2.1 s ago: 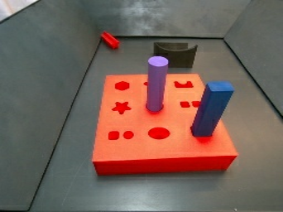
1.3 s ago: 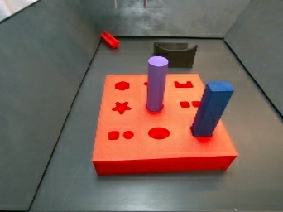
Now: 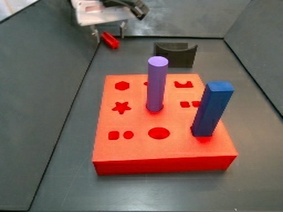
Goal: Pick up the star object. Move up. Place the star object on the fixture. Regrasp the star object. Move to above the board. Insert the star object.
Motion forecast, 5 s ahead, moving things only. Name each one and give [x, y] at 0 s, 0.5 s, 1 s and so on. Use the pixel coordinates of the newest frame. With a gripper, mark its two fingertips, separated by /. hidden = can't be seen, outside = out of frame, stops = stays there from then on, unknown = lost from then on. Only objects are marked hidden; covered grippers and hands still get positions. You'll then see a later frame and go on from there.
red star peg: [110, 40] [110, 40] [110, 40] [112, 39] [112, 40] [112, 38] [112, 31] [112, 24] [112, 16] [111, 8] [113, 1]
gripper: [122, 37]/[101, 41] [119, 39]/[99, 43] [128, 41]/[109, 47] [123, 44]/[115, 47] [122, 45]/[114, 48] [122, 43]/[113, 46] [122, 34]/[113, 37] [123, 28]/[114, 31] [122, 20]/[113, 23] [122, 12]/[112, 14] [121, 1]/[111, 3]

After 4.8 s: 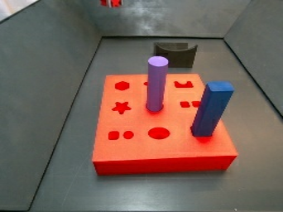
red star peg: [111, 2] [116, 1] [125, 1] [139, 2] [150, 2] [160, 4] [169, 7] [175, 12] [172, 28] [172, 43] [172, 45]
gripper: [121, 5]/[111, 7] outside [135, 3]/[122, 4] [146, 7]/[133, 8] [158, 8]/[145, 8] [170, 5]/[156, 7] [181, 5]/[167, 6] [188, 6]/[174, 7] [184, 28]/[171, 27] [184, 43]/[171, 42] [189, 44]/[166, 43]

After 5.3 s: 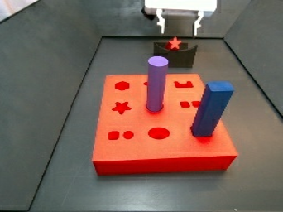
gripper: [194, 37]/[166, 36] [199, 15]/[169, 14] [204, 1]/outside [203, 2]/outside [201, 2]/outside outside outside outside [193, 8]/[163, 7] [189, 28]/[161, 28] [186, 44]/[161, 45]

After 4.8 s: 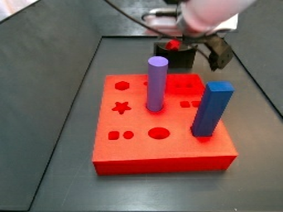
red star peg: [172, 46] [173, 44] [174, 32] [176, 19] hidden hidden hidden hidden hidden hidden [121, 0]
gripper: [187, 38]/[161, 38] [182, 47]/[167, 48] [181, 33]/[169, 33] [183, 10]/[170, 11] outside outside outside outside outside outside outside

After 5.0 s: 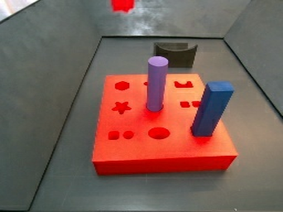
red star peg: [121, 0] [107, 23] [118, 54] [120, 75] [113, 83] [105, 86] [115, 88] [122, 84] [122, 85] [120, 85] [113, 88]
gripper: outside [121, 9]/[95, 7] [137, 57]/[116, 54] [133, 73]/[112, 69] [127, 83]/[108, 80] [116, 82]/[96, 81] [127, 84]/[106, 83] [135, 80]/[115, 78] [134, 81]/[115, 78] [132, 83]/[113, 78] [125, 86]/[108, 80]

